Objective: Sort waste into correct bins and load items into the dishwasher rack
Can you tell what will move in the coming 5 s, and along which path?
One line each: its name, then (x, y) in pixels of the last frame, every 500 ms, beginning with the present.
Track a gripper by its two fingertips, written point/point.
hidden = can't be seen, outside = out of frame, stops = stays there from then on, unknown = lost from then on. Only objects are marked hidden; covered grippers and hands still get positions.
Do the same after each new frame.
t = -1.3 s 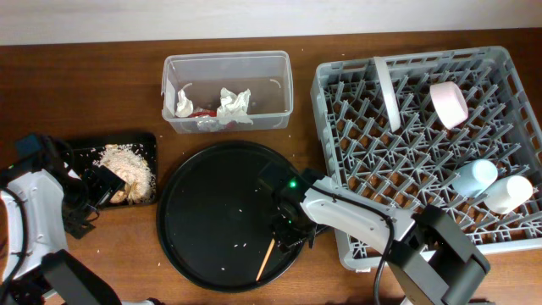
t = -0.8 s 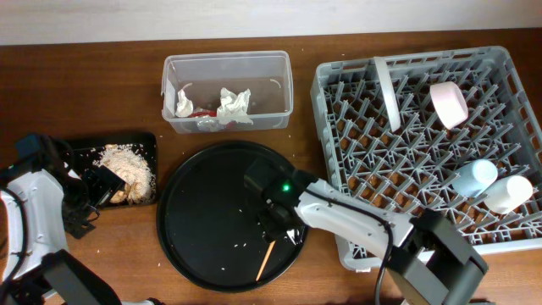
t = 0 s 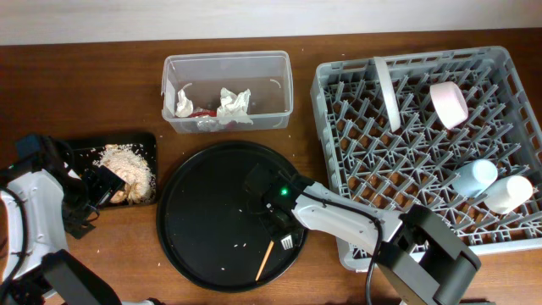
white plastic fork: (276, 217) (275, 215) (273, 210) (271, 205) (312, 197) (351, 193) (351, 198) stops
wooden chopstick: (276, 235) (276, 235) (276, 235) (275, 235) (275, 236) (275, 236) (275, 236) (283, 231) (306, 217) (329, 204) (344, 196)
round black tray: (234, 216) (234, 216) (234, 216) (234, 216) (234, 216) (234, 216) (234, 216) (233, 218) (231, 222) (228, 227) (227, 230)
robot's right gripper: (280, 227)/(285, 224) (271, 230)/(290, 219) (267, 219)/(281, 211) (275, 215)/(277, 213) (334, 163)/(335, 163) (343, 184)/(361, 181) (276, 216)/(302, 220) (283, 224)/(290, 226) (287, 199)/(287, 199) (364, 181)/(365, 181) (341, 174)/(359, 172)

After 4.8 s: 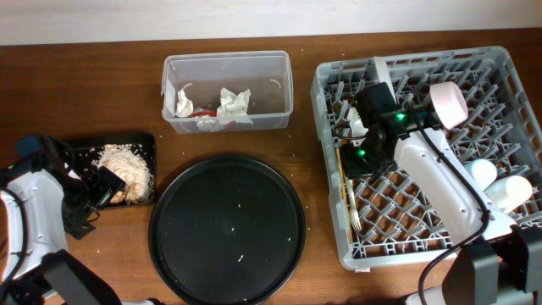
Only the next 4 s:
robot's left gripper: (95, 227)/(124, 191) (125, 203)/(160, 178) (125, 201)/(173, 193) (122, 215)/(172, 210) (123, 216)/(173, 211) (123, 216)/(173, 211) (123, 216)/(173, 211) (140, 193)/(187, 194) (146, 191)/(192, 195)
robot's right gripper: (346, 171)/(359, 170) (359, 153)/(389, 156) (391, 179)/(436, 181) (378, 203)/(423, 199) (385, 189)/(432, 183) (380, 187)/(426, 181) stops

